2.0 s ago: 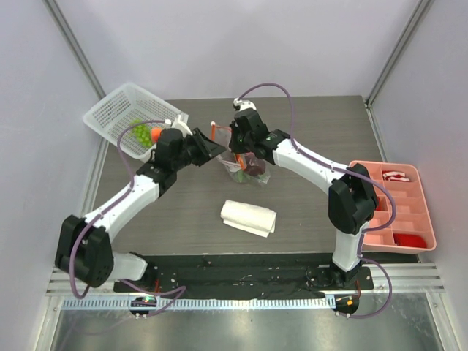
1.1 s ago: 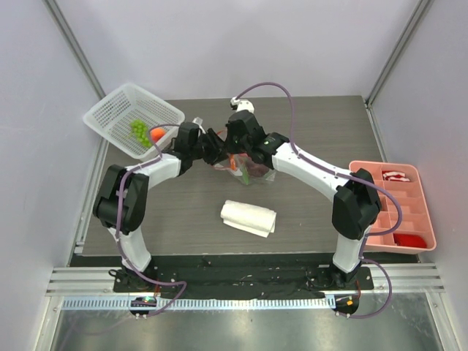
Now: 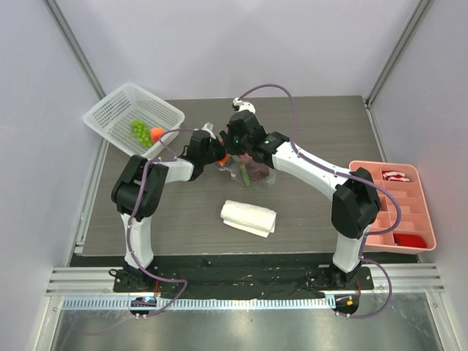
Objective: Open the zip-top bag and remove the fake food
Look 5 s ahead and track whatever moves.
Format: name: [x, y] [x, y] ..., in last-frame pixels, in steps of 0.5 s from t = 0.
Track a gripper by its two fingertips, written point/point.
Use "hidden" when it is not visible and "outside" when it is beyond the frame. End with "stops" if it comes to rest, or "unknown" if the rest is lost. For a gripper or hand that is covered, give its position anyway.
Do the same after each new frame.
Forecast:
dark red fake apple: [258, 170] [257, 169] [261, 166] [262, 168] [265, 168] [268, 164] [270, 162] [268, 163] [252, 167] [244, 165] [236, 162]
red and green fake dragon fruit: [245, 160] [246, 159] [248, 154] [250, 154] [251, 153] [252, 150] stops
robot's left gripper: [236, 160]/[245, 150] [240, 154]/[248, 148] [242, 152]/[242, 152] [245, 159]/[248, 157] [247, 165]/[250, 163] [247, 169]/[250, 166] [247, 167]/[255, 158] [251, 171]/[260, 160] [253, 172]/[261, 163] [244, 173]/[256, 163] [233, 170]/[247, 159]
robot's right gripper: [225, 146]/[225, 146] [225, 147]/[225, 147] [233, 147]/[234, 147] [238, 145]/[239, 145] [235, 151]/[253, 154] [274, 145]/[292, 150] [294, 156]/[296, 157] [279, 159]/[280, 160] [259, 166]/[259, 166] [263, 164]/[263, 164] [264, 164]/[264, 164]

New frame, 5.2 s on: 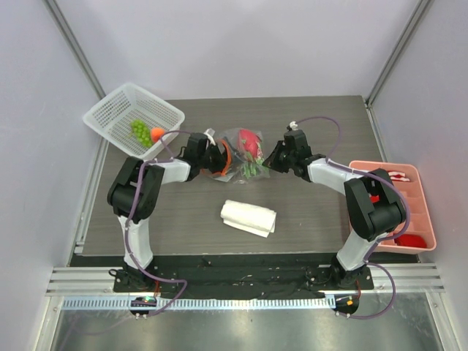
clear zip-top bag with orange zipper: [239, 156] [232, 157] [230, 157] [232, 154] [233, 152] [232, 154] [233, 154] stops
dark red fake apple: [233, 161] [225, 162] [223, 162] [223, 151] [224, 144] [223, 158] [225, 157] [225, 158] [228, 159] [232, 161] [234, 163]
robot's left gripper: [230, 171]/[244, 160] [221, 171]/[234, 162] [218, 172]/[232, 162] [221, 167]/[232, 157] [226, 159]/[227, 158] [215, 162]/[231, 155] [217, 158]/[235, 152] [221, 162]/[235, 157] [225, 164]/[237, 158] [230, 163]/[241, 155] [231, 163]/[242, 155]
robot's right gripper: [264, 164]/[264, 164] [257, 167]/[265, 170] [257, 177]/[270, 181] [257, 177]/[268, 180] [252, 174]/[266, 179] [253, 170]/[269, 175] [252, 163]/[269, 167] [252, 164]/[270, 168] [243, 156]/[262, 158] [259, 180]/[277, 184] [251, 176]/[267, 179]

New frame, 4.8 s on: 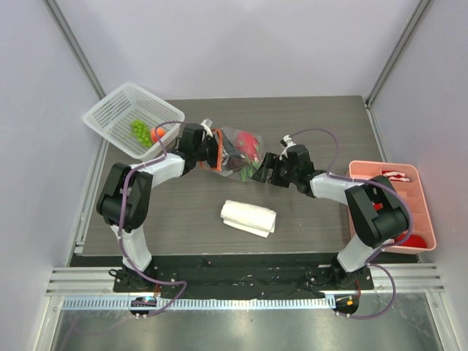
clear zip-top bag with orange zipper: [235, 153] [236, 153] [245, 155] [246, 157] [246, 156] [245, 156] [243, 156] [242, 156] stops
dark red fake apple: [234, 162] [235, 165] [222, 167] [191, 152] [149, 134] [144, 146] stops
small orange fake fruit: [157, 135] [157, 135] [157, 135] [157, 135] [159, 132] [163, 127] stops
robot's left gripper: [231, 162]/[242, 155] [230, 165]/[241, 157] [218, 167]/[230, 159] [194, 157]/[206, 147] [138, 124]/[146, 110] [140, 149]/[153, 130] [212, 158]/[215, 156] [215, 167]/[218, 164] [218, 166]/[221, 162] [226, 159]/[227, 156] [231, 152]/[232, 148]
robot's right gripper: [254, 177]/[269, 180] [258, 176]/[260, 176] [271, 172]/[271, 172] [279, 171]/[279, 171] [278, 172]/[278, 172] [277, 172]/[279, 173] [270, 162]/[291, 166] [226, 154]/[247, 146] [234, 160]/[238, 158] [230, 159]/[230, 159] [215, 163]/[225, 160]

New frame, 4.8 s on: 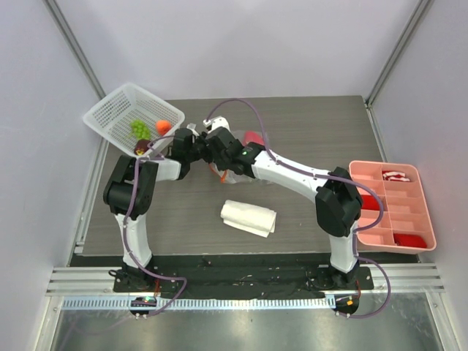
clear zip-top bag with orange zipper: [241, 156] [238, 154] [239, 154] [240, 152] [238, 150] [238, 146] [240, 144] [241, 145] stops
robot's left gripper: [230, 151]/[231, 147] [231, 149]/[233, 144] [232, 152]/[235, 145] [237, 153]/[245, 142] [239, 154]/[250, 143] [243, 143]/[246, 140] [241, 152]/[249, 145] [241, 151]/[253, 143] [243, 148]/[253, 139] [244, 149]/[254, 141] [243, 151]/[253, 145]
robot's right gripper: [221, 160]/[221, 160] [234, 163]/[256, 160] [264, 138]/[280, 141] [272, 146]/[276, 147] [259, 142]/[262, 143] [264, 139]/[268, 140] [267, 139]/[276, 142] [257, 127]/[263, 129] [257, 133]/[262, 135] stops

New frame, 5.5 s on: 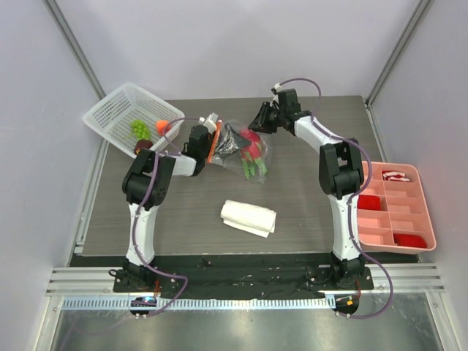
red and green fake dragon fruit: [252, 149] [252, 153] [247, 156] [244, 160] [240, 160] [238, 157] [233, 156] [219, 152] stops
robot's left gripper: [240, 149]/[251, 142] [242, 146]/[253, 139] [244, 148]/[254, 142] [241, 150]/[252, 144] [235, 155]/[244, 145] [237, 146]/[243, 134] [220, 150]/[230, 140] [201, 149]/[213, 139] [188, 134]/[190, 132] [195, 162]/[208, 143] [203, 163]/[207, 141]
robot's right gripper: [248, 129]/[252, 130] [256, 138]/[260, 140] [253, 148]/[255, 150] [258, 140]/[273, 147] [261, 161]/[275, 171] [255, 156]/[258, 159] [273, 151]/[273, 151] [279, 150]/[279, 150] [278, 142]/[291, 151] [279, 134]/[295, 141] [269, 137]/[286, 142]

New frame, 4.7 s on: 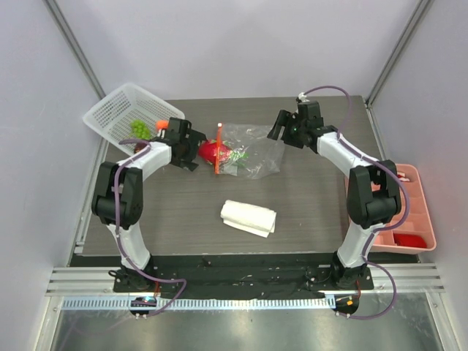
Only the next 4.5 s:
red and green fake dragon fruit: [218, 153] [222, 152] [225, 153] [227, 154] [216, 155] [190, 142] [135, 118] [144, 118] [152, 116] [152, 116]
robot's left gripper: [198, 163]/[206, 141] [207, 159]/[209, 136] [212, 163]/[214, 140] [216, 158]/[218, 140] [201, 158]/[206, 139] [173, 142]/[185, 124] [118, 122]/[122, 102] [129, 124]/[127, 102] [130, 131]/[125, 107] [189, 168]/[201, 152]
robot's right gripper: [270, 136]/[287, 142] [269, 136]/[286, 141] [270, 137]/[287, 142] [270, 138]/[287, 143] [271, 138]/[288, 143] [272, 138]/[289, 142] [268, 139]/[285, 143] [258, 147]/[276, 149] [254, 151]/[272, 153] [261, 166]/[283, 170]

